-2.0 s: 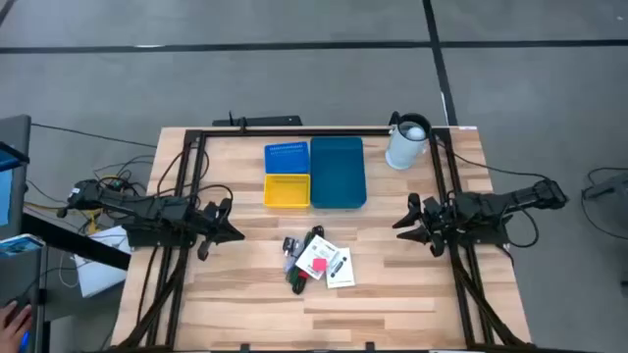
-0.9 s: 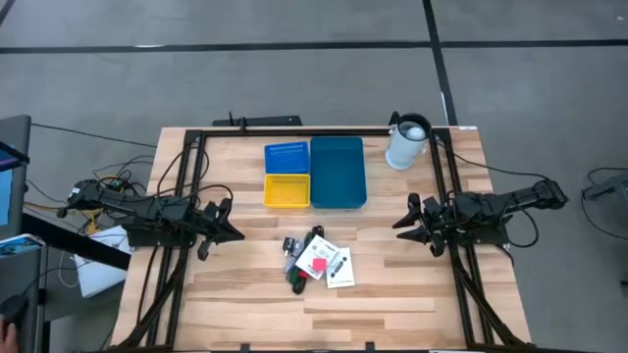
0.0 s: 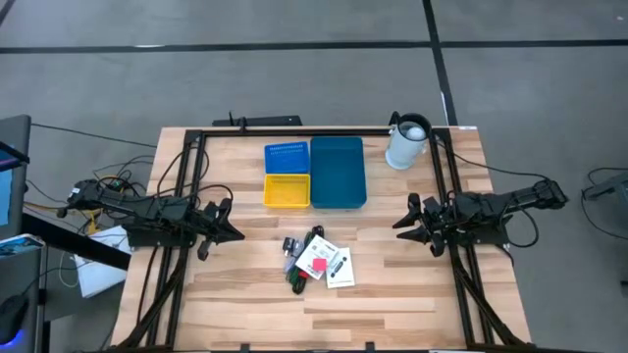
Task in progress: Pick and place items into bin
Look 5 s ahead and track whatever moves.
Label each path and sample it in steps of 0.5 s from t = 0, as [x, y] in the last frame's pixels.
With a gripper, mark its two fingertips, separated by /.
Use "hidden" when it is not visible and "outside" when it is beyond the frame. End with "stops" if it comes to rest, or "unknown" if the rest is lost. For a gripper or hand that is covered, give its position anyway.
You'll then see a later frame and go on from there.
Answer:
robot's right gripper: [396, 236]/[393, 228] [396, 236]/[393, 228] [396, 236]/[393, 228] [396, 236]/[393, 228] [396, 236]/[393, 228] [394, 226]/[391, 217] [397, 205]/[397, 195] [380, 216]/[380, 200] [364, 228]/[364, 211] [354, 244]/[354, 228] [335, 254]/[336, 237]

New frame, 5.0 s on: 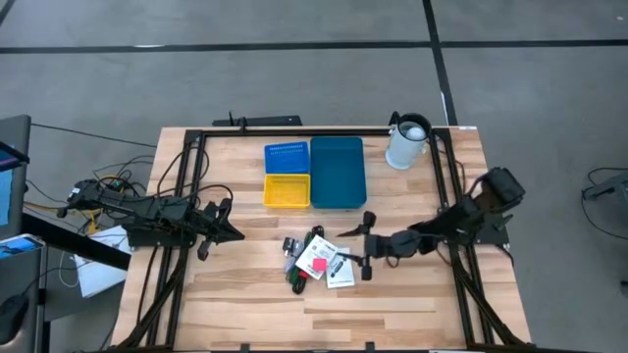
robot's right gripper: [335, 254]/[336, 237] [326, 278]/[325, 260] [320, 278]/[320, 261] [318, 278]/[317, 261] [320, 275]/[319, 259] stops

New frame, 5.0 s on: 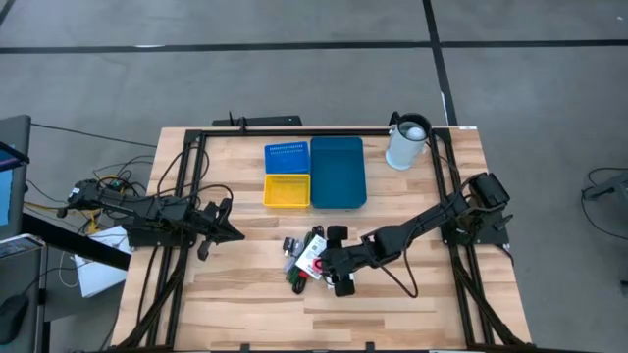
robot's right gripper: [320, 273]/[319, 257] [321, 274]/[319, 258] [322, 274]/[319, 258] [320, 270]/[319, 254] [321, 270]/[319, 254] [320, 274]/[318, 259] [318, 272]/[317, 258] [318, 271]/[317, 260] [319, 269]/[318, 259] [308, 260]/[306, 249] [291, 208]/[290, 198]

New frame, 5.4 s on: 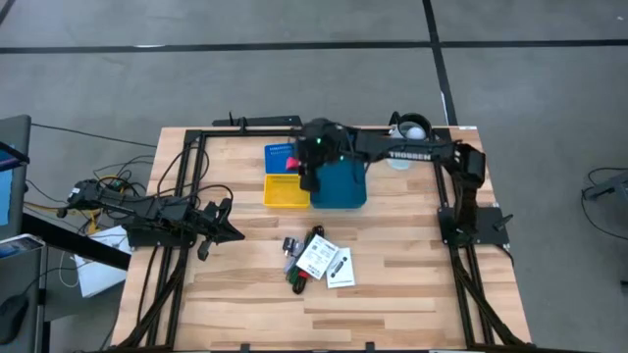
small pink block: [292, 163] [289, 157] [286, 162] [282, 161] [280, 155] stops
robot's left gripper: [245, 239]/[245, 239] [245, 239]/[245, 239] [245, 239]/[245, 239] [245, 239]/[245, 239] [245, 239]/[245, 239] [245, 239]/[245, 239] [245, 239]/[245, 239] [247, 233]/[247, 233] [249, 220]/[249, 220] [245, 205]/[245, 205] [265, 213]/[265, 214]
robot's right gripper: [287, 170]/[288, 159] [283, 161]/[284, 152] [284, 165]/[286, 154] [285, 161]/[287, 150] [288, 170]/[290, 158] [337, 223]/[337, 212] [342, 229]/[345, 217] [342, 199]/[351, 190] [354, 184]/[365, 178] [358, 183]/[369, 177] [363, 189]/[372, 183]

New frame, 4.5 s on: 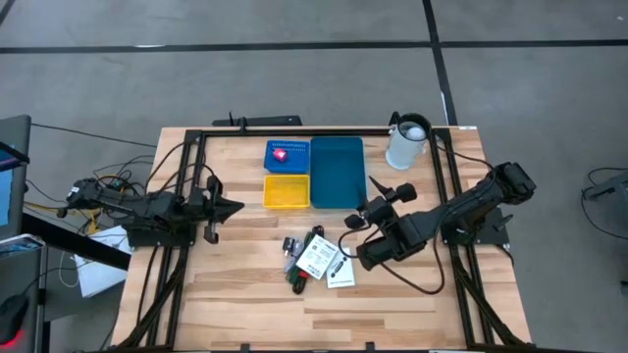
robot's left gripper: [245, 205]/[245, 205] [265, 213]/[265, 214] [276, 225]/[274, 235] [276, 225]/[270, 234] [278, 232]/[269, 238] [283, 238]/[273, 240] [285, 249]/[275, 249] [291, 247]/[281, 247] [293, 242]/[284, 243] stops
robot's right gripper: [358, 183]/[369, 177] [363, 189]/[372, 183] [362, 195]/[371, 189] [362, 201]/[371, 194] [363, 202]/[371, 195] stops

